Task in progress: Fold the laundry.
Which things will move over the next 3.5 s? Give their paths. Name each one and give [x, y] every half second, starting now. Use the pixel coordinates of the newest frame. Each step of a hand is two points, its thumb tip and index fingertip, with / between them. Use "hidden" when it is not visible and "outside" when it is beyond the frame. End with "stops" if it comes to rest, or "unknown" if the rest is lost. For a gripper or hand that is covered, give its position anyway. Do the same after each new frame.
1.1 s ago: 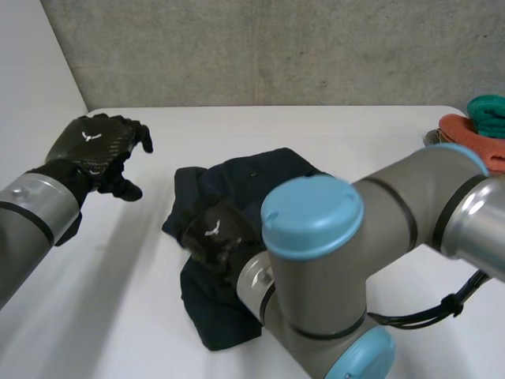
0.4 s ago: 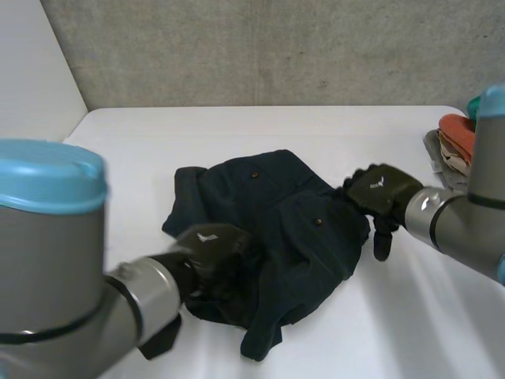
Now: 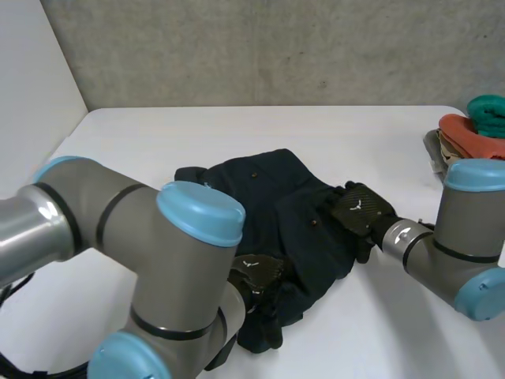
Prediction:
dark navy shorts: [265, 241] [237, 189] [256, 122] [231, 179] [234, 192] [244, 208] [261, 236] [272, 253]
left robot hand: [275, 344]/[292, 280] [188, 159]/[197, 144] outside [153, 95]/[148, 10] [187, 212]/[192, 140] [198, 295]/[213, 241] [179, 302]/[198, 267] [167, 306]/[189, 282]
right robot hand: [362, 261]/[323, 210] [380, 153]/[364, 133] outside [328, 107]/[309, 57] [321, 207]/[295, 153] [337, 265]/[308, 229] [362, 286]/[335, 261] [377, 298]/[350, 280]

